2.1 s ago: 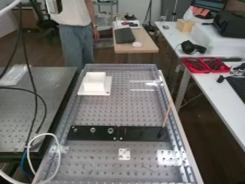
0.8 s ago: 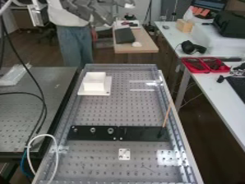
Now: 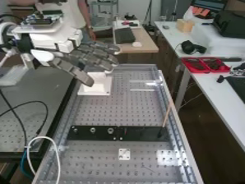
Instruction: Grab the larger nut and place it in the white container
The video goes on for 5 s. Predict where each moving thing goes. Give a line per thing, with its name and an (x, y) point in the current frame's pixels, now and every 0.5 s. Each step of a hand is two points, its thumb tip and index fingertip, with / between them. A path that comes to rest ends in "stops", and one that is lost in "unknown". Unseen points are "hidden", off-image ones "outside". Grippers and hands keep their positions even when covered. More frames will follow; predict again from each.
five-fingered robot hand: (92, 61)/(118, 50) (89, 87)/(108, 78) (87, 113)/(98, 107) (88, 123)/(98, 118) (89, 129)/(98, 126) (89, 130)/(98, 127) (90, 130)/(98, 128) stops
human hand in black glove on the left: outside outside (61, 28)/(68, 26) (63, 33)/(70, 31) (64, 36)/(71, 35) (64, 36)/(71, 35) (64, 37)/(70, 36) (64, 37)/(70, 36) (65, 38)/(70, 37) stops
bare human hand on the right: (91, 37)/(94, 40) (90, 39)/(92, 42) (88, 40)/(91, 44) stops

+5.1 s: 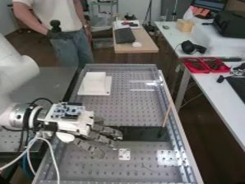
five-fingered robot hand: (91, 131)/(97, 129) (93, 127)/(100, 126) (98, 111)/(104, 109) (98, 82)/(105, 80) (94, 68)/(100, 66) (92, 72)/(99, 71) (91, 77)/(102, 74) (94, 57)/(110, 50) (98, 42)/(124, 31) (101, 39)/(130, 27) (105, 38)/(132, 27)
human hand in black glove on the left: (66, 39)/(72, 38) (68, 36)/(74, 35) (70, 27)/(77, 24) (72, 18)/(78, 15) (71, 18)/(77, 16) (71, 22)/(76, 21) (70, 22)/(76, 21) outside outside outside outside
bare human hand on the right: (88, 39)/(90, 43) (88, 39)/(91, 43) (88, 39)/(90, 43) (87, 38)/(89, 42) (82, 36)/(85, 40) (80, 34)/(82, 37) (79, 33)/(82, 37) (89, 32)/(92, 36) outside outside outside

